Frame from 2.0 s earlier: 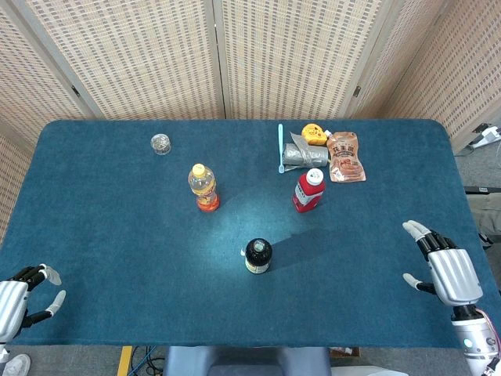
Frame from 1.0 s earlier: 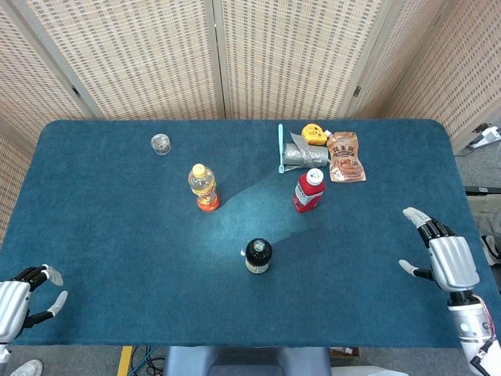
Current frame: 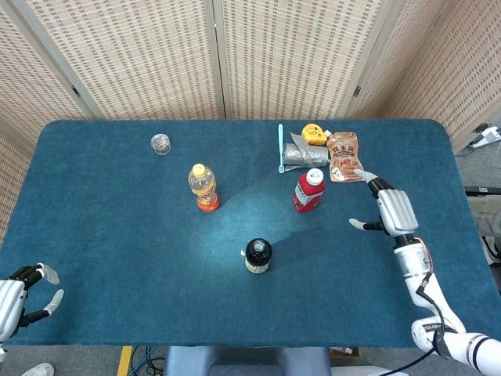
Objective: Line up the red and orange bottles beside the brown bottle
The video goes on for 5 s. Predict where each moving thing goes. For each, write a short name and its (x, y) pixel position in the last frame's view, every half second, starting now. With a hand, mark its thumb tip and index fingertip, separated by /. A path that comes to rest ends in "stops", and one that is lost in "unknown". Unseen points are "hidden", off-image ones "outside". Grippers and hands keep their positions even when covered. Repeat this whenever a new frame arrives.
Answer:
red bottle with white cap: (308, 191) (308, 191) (308, 191) (308, 191) (308, 191) (308, 193) (312, 199) (321, 217) (325, 236) (327, 246) (328, 251)
right robot hand: (349, 220)/(355, 171) (336, 211)/(340, 163) (321, 208)/(323, 162) (308, 208)/(311, 161) (304, 206)/(306, 165) (301, 204)/(306, 172) (306, 212)/(308, 182) (316, 231)/(315, 201) (321, 251)/(319, 220) (324, 261)/(321, 229) (325, 266)/(322, 234)

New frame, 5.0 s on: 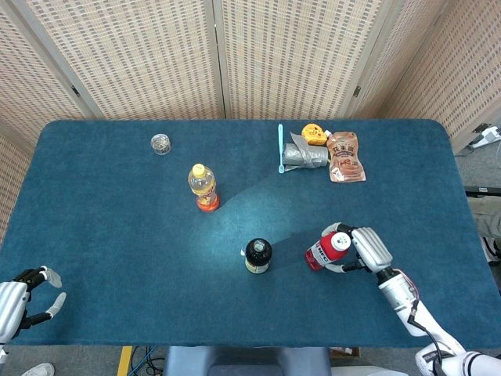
left robot hand: (65, 293)/(60, 286) (65, 294)/(60, 286) (65, 294)/(60, 287) (67, 294)/(63, 287) (75, 290)/(71, 282) (92, 273)/(89, 263) (114, 247)/(113, 236) (132, 225)/(131, 214) (144, 209)/(142, 199) (161, 200)/(159, 190) (177, 198)/(172, 175)
right robot hand: (325, 266)/(322, 234) (323, 268)/(320, 237) (325, 271)/(317, 226) (336, 270)/(331, 214) (361, 272)/(360, 213) (380, 278)/(383, 220) (384, 283)/(385, 227) (385, 284)/(385, 229) (385, 285)/(386, 229) (386, 285)/(387, 229) (388, 282)/(390, 226)

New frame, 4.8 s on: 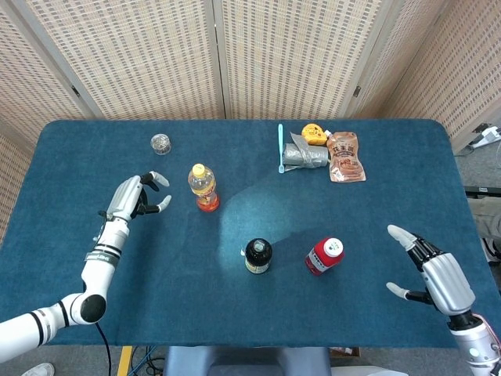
orange drink bottle with yellow cap: (204, 188) (204, 188) (204, 188) (205, 188) (205, 187) (205, 193) (204, 195) (188, 207) (173, 220) (168, 239) (173, 250)
left robot hand: (170, 196)/(168, 186) (188, 202)/(177, 158) (204, 200)/(191, 156) (210, 196)/(200, 159) (215, 193)/(207, 163) (215, 194)/(209, 175) (212, 197)/(206, 175) (196, 211)/(190, 187) (180, 226)/(175, 201) (173, 247)/(170, 220) (179, 258)/(177, 231)
right robot hand: (387, 284)/(388, 227) (390, 280)/(392, 223) (393, 278)/(395, 222) (396, 277)/(399, 220) (398, 276)/(402, 219) (397, 276)/(402, 219) (395, 277)/(398, 220) (389, 280)/(390, 224) (384, 284)/(382, 230) stops

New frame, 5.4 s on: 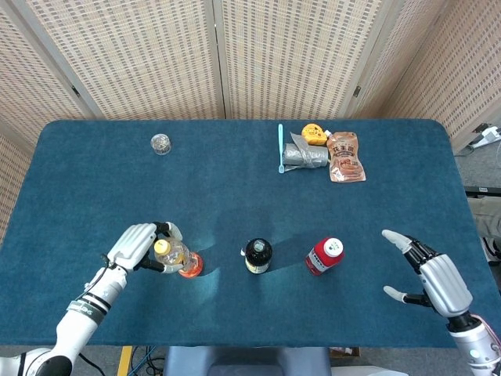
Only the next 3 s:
orange drink bottle with yellow cap: (178, 258) (185, 257) (187, 257) (191, 257) stops
left robot hand: (183, 266)/(182, 239) (190, 266)/(189, 240) (193, 268)/(191, 242) (193, 270)/(195, 222) (179, 273)/(182, 216) (138, 277)/(132, 220) (99, 290)/(86, 238)
right robot hand: (384, 287)/(382, 232) (388, 286)/(388, 230) (389, 285)/(389, 230) (389, 285)/(390, 229) (390, 285)/(391, 228) (397, 281)/(399, 226) (407, 277)/(411, 222)

